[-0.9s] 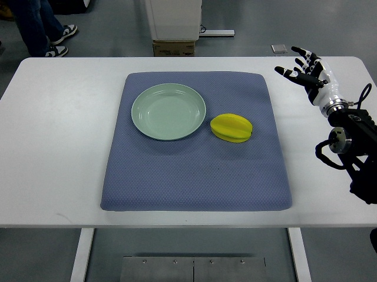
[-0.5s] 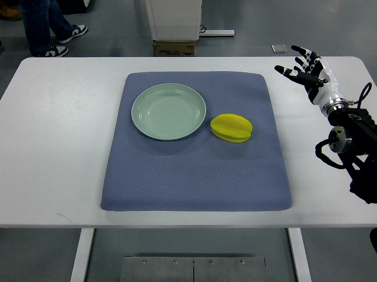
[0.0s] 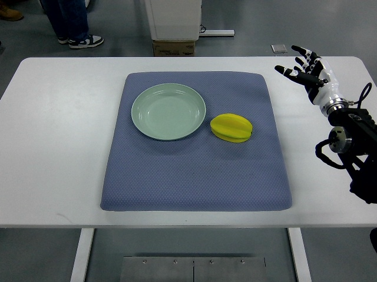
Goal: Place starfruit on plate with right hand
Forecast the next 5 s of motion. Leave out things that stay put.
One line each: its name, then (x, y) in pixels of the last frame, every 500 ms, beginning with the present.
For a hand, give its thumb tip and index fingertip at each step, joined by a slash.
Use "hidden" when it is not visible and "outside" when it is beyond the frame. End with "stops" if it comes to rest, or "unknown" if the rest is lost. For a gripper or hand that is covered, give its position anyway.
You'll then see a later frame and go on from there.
yellow starfruit: (232, 127) (232, 127) (232, 127) (232, 127) (232, 127) (232, 127) (232, 127) (232, 127) (231, 127) (229, 123) (226, 116)
black and white robot hand: (275, 68)/(292, 47) (275, 69)/(292, 48) (276, 69)/(293, 48) (278, 67)/(294, 46) (260, 92)/(266, 67) (241, 117)/(237, 88) (225, 141)/(211, 108) (230, 144)/(218, 113) (236, 141)/(225, 112) (233, 135)/(224, 110) (229, 126)/(222, 104)

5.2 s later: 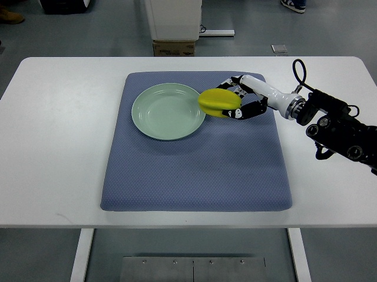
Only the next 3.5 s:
yellow starfruit: (220, 102) (183, 91) (170, 97) (171, 110) (173, 117) (177, 118) stops
black and white robot hand: (223, 113)/(216, 89) (186, 101)/(178, 77) (174, 107)/(164, 84) (175, 119)/(165, 97) (176, 127)/(164, 101) (180, 128)/(167, 95) (198, 105)/(195, 72) (227, 83)/(239, 56)

